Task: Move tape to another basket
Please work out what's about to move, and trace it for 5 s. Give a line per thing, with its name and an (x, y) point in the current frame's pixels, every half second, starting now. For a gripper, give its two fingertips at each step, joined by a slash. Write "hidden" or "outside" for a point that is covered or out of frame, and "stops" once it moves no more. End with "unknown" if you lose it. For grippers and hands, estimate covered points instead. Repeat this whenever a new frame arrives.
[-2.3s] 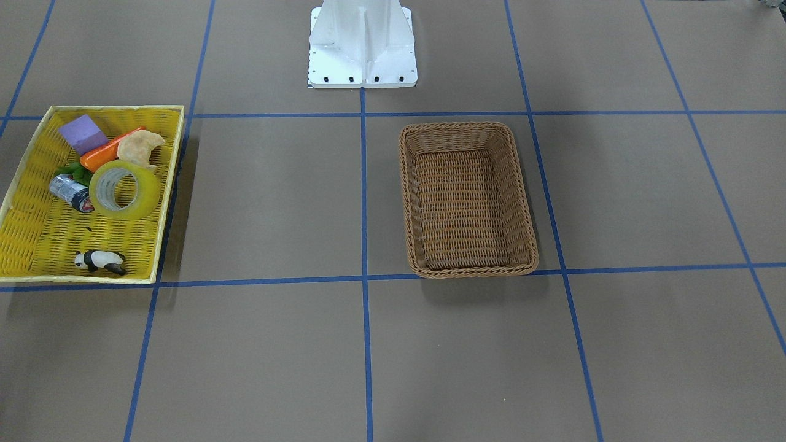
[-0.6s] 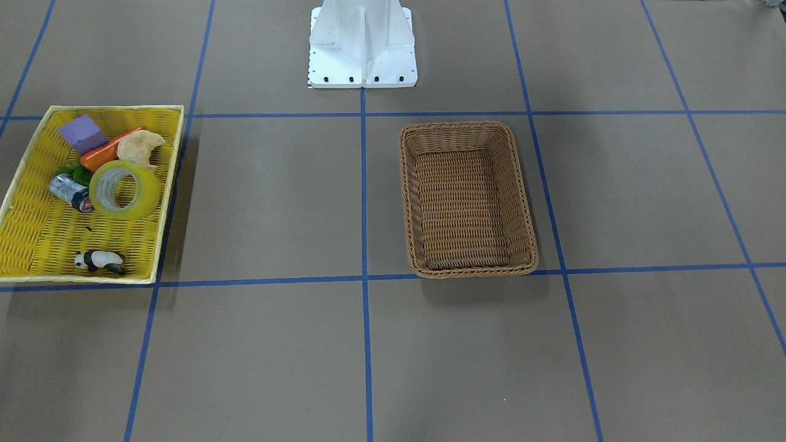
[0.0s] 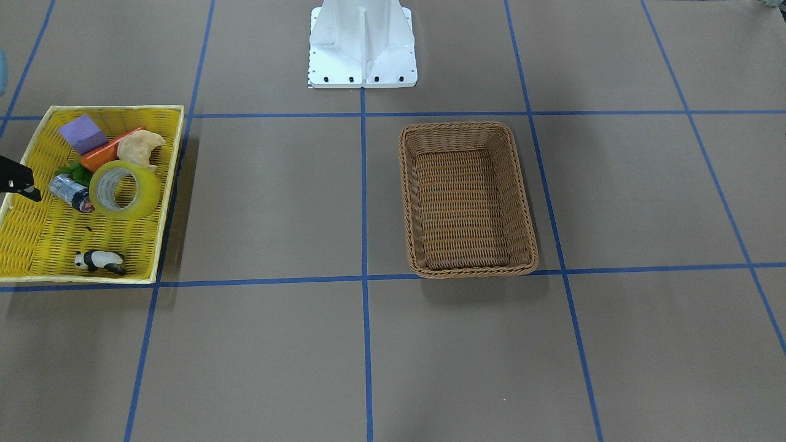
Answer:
yellow tape roll: (125, 190) (125, 190) (125, 190) (125, 190) (125, 190) (127, 189) (130, 186) (133, 184) (156, 173) (172, 133) (169, 86)
robot's left gripper: outside outside outside outside outside outside outside outside outside/(770, 128) (784, 147)/(746, 126) (739, 145)/(704, 123)
robot's right gripper: (37, 197)/outside (77, 199)/(33, 225) (101, 206)/(62, 235) (113, 202)/(79, 229) (116, 204)/(96, 220) (113, 203)/(96, 217) (116, 198)/(109, 204) (115, 192)/(109, 199) (146, 195)/(139, 201) (171, 152)/(166, 159) (163, 93)/(162, 103)

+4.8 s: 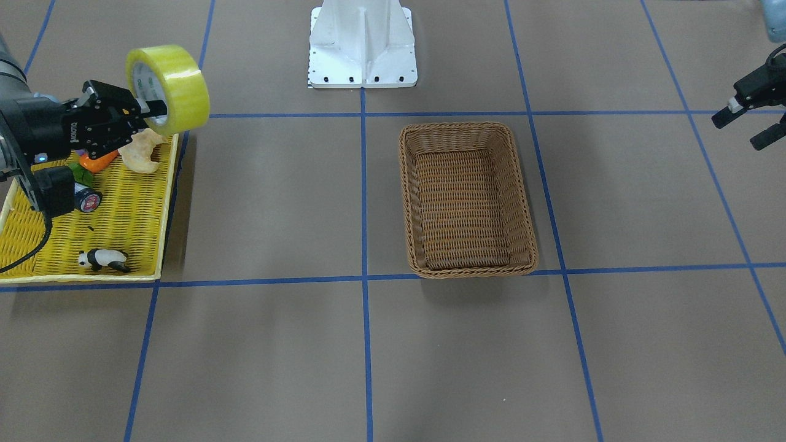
yellow tape roll: (168, 90) (169, 80) (171, 71) (172, 61) (248, 74) (335, 89) (364, 94) (389, 86) (413, 76) stops
robot's left gripper: (757, 146)/(721, 125) (703, 139)/(670, 116) (633, 133)/(598, 109) (565, 130)/(526, 106) (499, 138)/(471, 114) (450, 128)/(436, 99) (434, 107)/(435, 75) (429, 87)/(433, 48) (427, 78)/(432, 35) (426, 73)/(431, 32) (422, 69)/(425, 39)
robot's right gripper: (167, 110)/(165, 119) (154, 72)/(156, 83) (163, 75)/(169, 87) (220, 91)/(225, 102) (286, 103)/(290, 113) (347, 112)/(350, 122) (372, 117)/(374, 127) (392, 117)/(392, 127) (414, 100)/(413, 111) (417, 97)/(416, 108) (420, 96)/(419, 108)

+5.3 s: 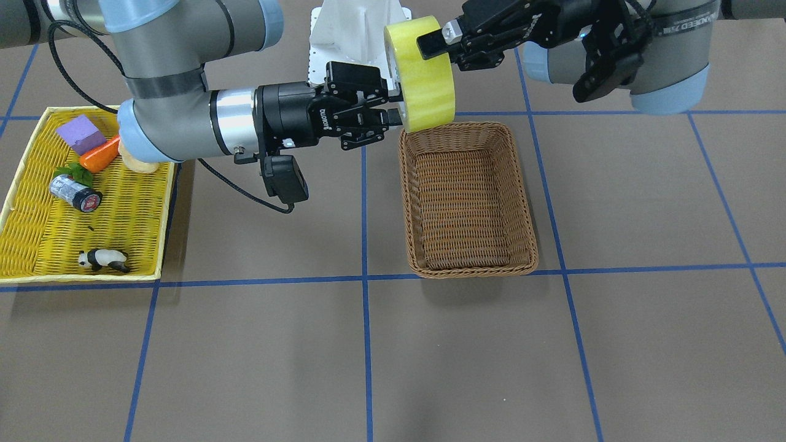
yellow tape roll: (420, 75) (434, 74) (447, 73) (491, 100) (545, 138) (575, 154) (548, 153) (513, 149) (498, 165) (484, 182) (477, 191)
robot's left gripper: (419, 61)/(421, 48) (422, 57)/(424, 46) (448, 58)/(451, 47) (494, 91)/(497, 82) (544, 132)/(542, 125) (572, 152)/(566, 149) (562, 146)/(556, 146) (505, 151)/(497, 153) (482, 164)/(473, 167) (467, 188)/(459, 192) (461, 198)/(453, 201)
robot's right gripper: (422, 92)/(419, 115) (413, 84)/(410, 127) (388, 80)/(388, 123) (329, 82)/(331, 129) (266, 113)/(266, 161) (231, 142)/(223, 184) (221, 169)/(207, 195) (222, 182)/(206, 201) (222, 173)/(204, 194) (223, 173)/(205, 193) (231, 170)/(216, 185)

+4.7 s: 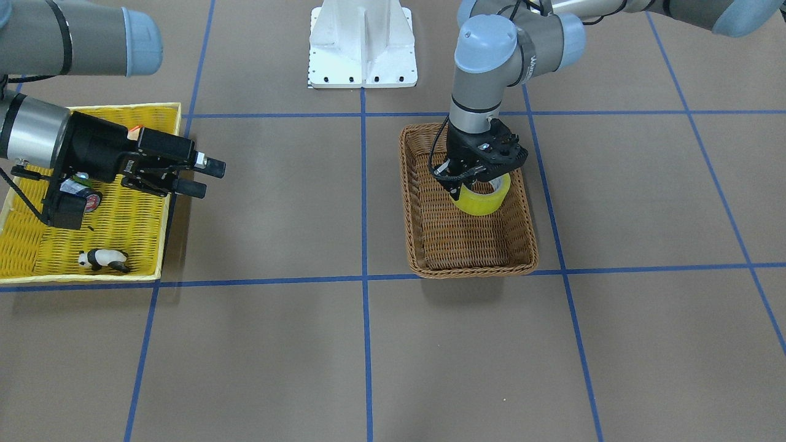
robot's left gripper: (465, 193)/(457, 197) (461, 198)/(452, 202) (462, 199)/(451, 203) (473, 189)/(438, 204) (470, 183)/(431, 197) (481, 182)/(440, 193) (551, 195)/(503, 206) (669, 200)/(612, 206) outside/(725, 204) outside outside
robot's right gripper: (225, 172)/(207, 192) (235, 168)/(222, 181) (238, 165)/(231, 171) (234, 150)/(225, 159) (204, 143)/(187, 163) (168, 150)/(143, 176) (108, 178)/(74, 201) (45, 219)/outside outside outside outside

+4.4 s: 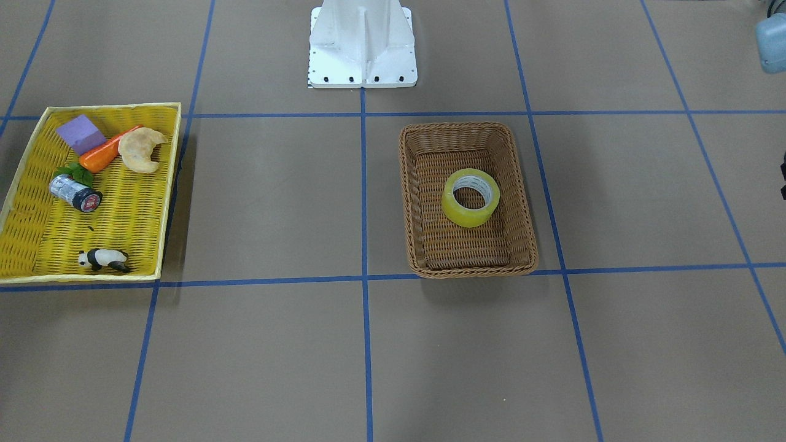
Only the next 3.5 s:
robot's left gripper: outside outside outside outside/(775, 177) stops

